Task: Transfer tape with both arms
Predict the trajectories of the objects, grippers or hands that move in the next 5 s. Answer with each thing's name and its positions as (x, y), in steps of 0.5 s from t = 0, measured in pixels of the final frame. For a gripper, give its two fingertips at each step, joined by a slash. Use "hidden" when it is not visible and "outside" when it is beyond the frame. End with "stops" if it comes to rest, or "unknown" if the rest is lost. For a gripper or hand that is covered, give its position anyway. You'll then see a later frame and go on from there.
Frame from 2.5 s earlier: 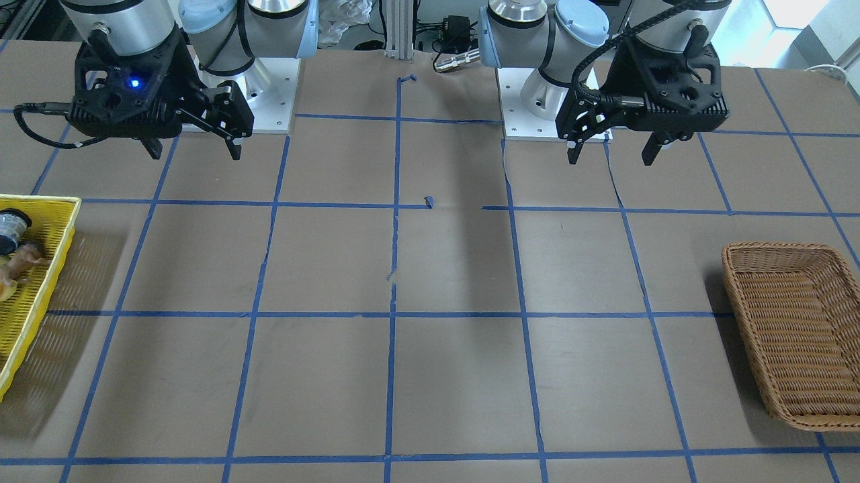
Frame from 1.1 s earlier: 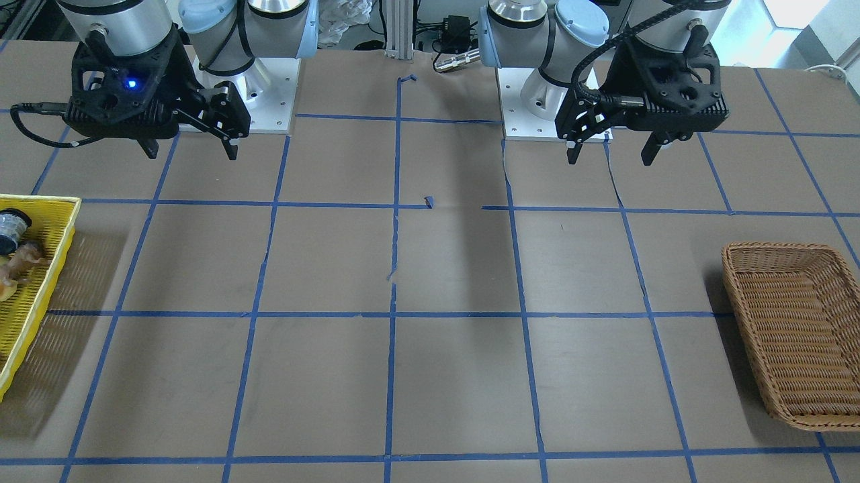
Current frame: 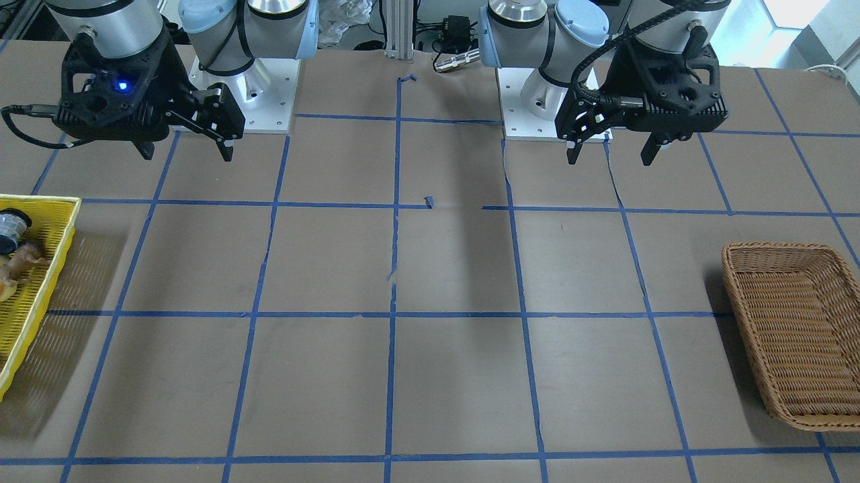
robot's right gripper: (227, 157)/(153, 155) (226, 156)/(153, 153) (224, 157)/(150, 155) (175, 162)/(97, 166) (11, 182)/outside outside outside outside outside outside (22, 258)/(5, 261)

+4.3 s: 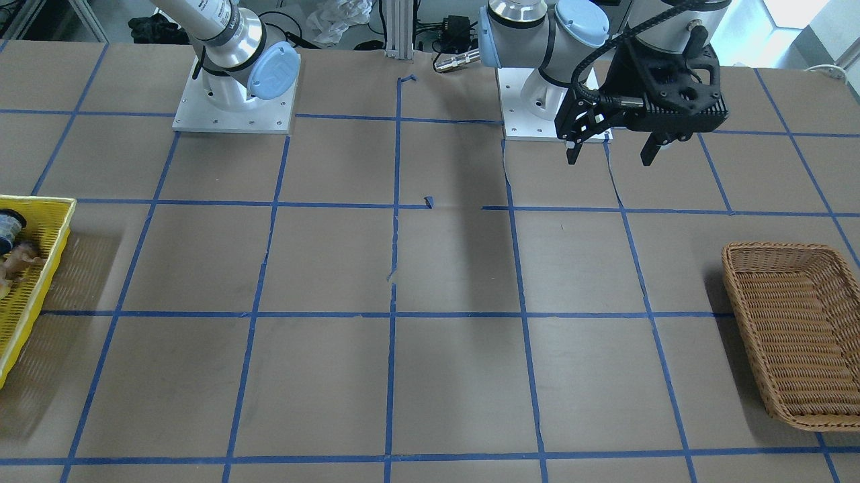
yellow tape roll: hidden hidden hidden (303, 307) (380, 314) (385, 313) (391, 312) stops
robot's left gripper: (639, 161)/(572, 161) (639, 162)/(572, 161) (639, 162)/(572, 161) (639, 162)/(571, 161) (639, 162)/(572, 161) (639, 162)/(572, 161) (638, 161)/(571, 161) (611, 180)/(549, 182) (520, 247)/(463, 248) (456, 290)/(406, 288) (440, 303)/(396, 300)
robot's right gripper: outside outside (157, 277)/(141, 278) (351, 307)/(338, 306) (417, 317)/(405, 315) (428, 314)/(416, 312) (438, 306)/(401, 300) (351, 268)/(289, 262) (252, 188)/(182, 184) (238, 168)/(167, 161) (240, 165)/(169, 164)

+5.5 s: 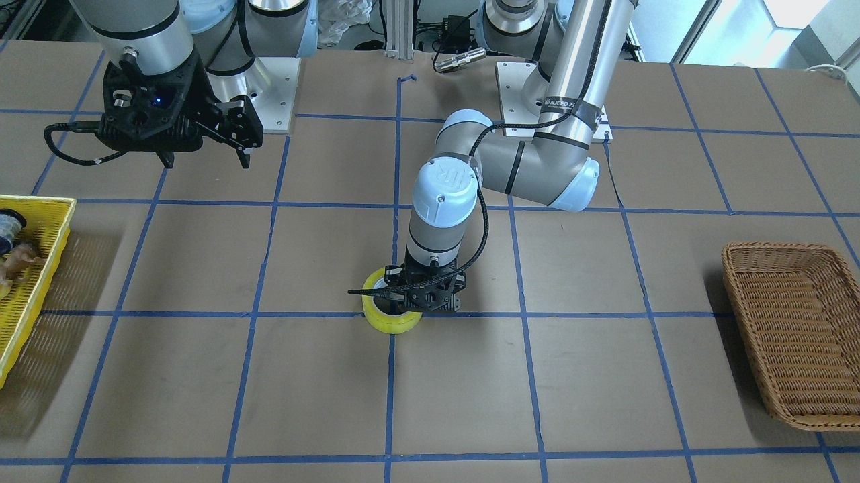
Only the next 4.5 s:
yellow tape roll: (392, 301) (493, 309) (594, 315) (696, 319) (798, 323) (806, 328) (800, 332) stops
robot's left gripper: (427, 302)/(412, 301) (481, 306)/(469, 305) (655, 312)/(642, 311) (830, 300)/(817, 298) (853, 325)/(841, 322) (836, 340)/(820, 336) (845, 353)/(790, 341) (694, 294)/(632, 294) (615, 174)/(549, 176) (613, 163)/(547, 165)

